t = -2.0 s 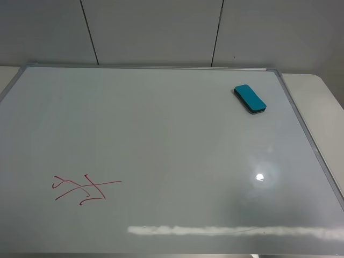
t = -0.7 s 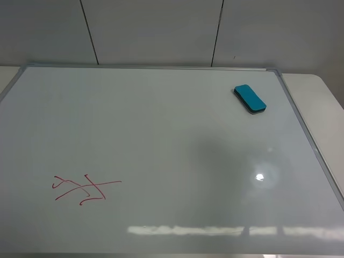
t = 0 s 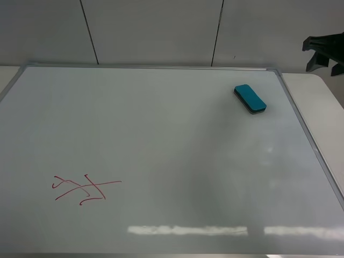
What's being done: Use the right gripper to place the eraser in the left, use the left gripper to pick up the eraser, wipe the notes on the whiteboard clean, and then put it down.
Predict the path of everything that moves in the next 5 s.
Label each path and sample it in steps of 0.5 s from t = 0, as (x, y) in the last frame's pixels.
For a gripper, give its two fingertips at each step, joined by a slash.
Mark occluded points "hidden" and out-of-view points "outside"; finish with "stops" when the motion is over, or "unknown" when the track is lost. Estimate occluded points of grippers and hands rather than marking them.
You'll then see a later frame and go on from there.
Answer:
teal whiteboard eraser: (250, 99) (250, 99) (250, 99) (250, 99) (243, 99) (219, 101) (138, 115) (94, 124) (77, 128) (73, 130) (73, 130)
right gripper: (307, 71)/(332, 76) (299, 88)/(304, 89) (289, 107)/(294, 108) (268, 103)/(273, 104) (247, 99)/(251, 100) (218, 101)/(222, 102) (136, 116)/(140, 118) (91, 124)/(95, 126) (74, 128)/(78, 130) (77, 88)/(80, 90) outside

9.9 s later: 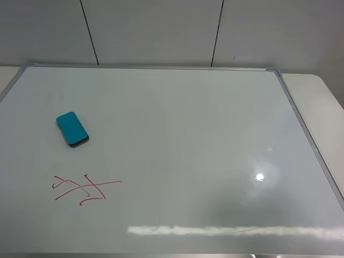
left gripper: outside outside outside outside outside (0, 132)/(9, 113) (0, 130)/(29, 113) (11, 131)/(55, 115) (28, 133)/(73, 116) (46, 134)/(89, 120) (51, 132)/(92, 120)

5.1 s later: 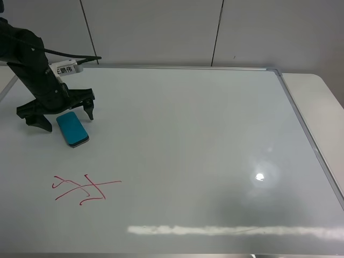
teal whiteboard eraser: (73, 130) (73, 130) (72, 130) (71, 130) (65, 133) (41, 147) (34, 167) (31, 187) (59, 182) (108, 205) (84, 187)
left gripper: (51, 131)/(92, 120) (51, 134)/(91, 124) (52, 134)/(88, 126) (58, 131)/(81, 127) (55, 133)/(76, 130) (29, 145)/(54, 142) (20, 165)/(47, 161) (17, 185)/(45, 181) (45, 184)/(73, 179) (95, 201)/(122, 203) (70, 184)/(97, 184)

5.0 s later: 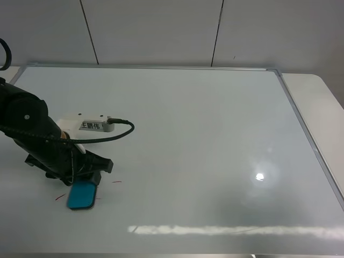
teal whiteboard eraser: (84, 187) (61, 185) (71, 194) (92, 190) (114, 186) (106, 157) (68, 129) (60, 128) stops
left gripper: (70, 184)/(97, 184) (48, 183)/(75, 182) (58, 193)/(85, 192) (79, 188)/(107, 189) (101, 183)/(128, 185) (96, 151)/(120, 156) (57, 126)/(81, 127) (46, 120)/(77, 125) (41, 113)/(80, 121) outside outside

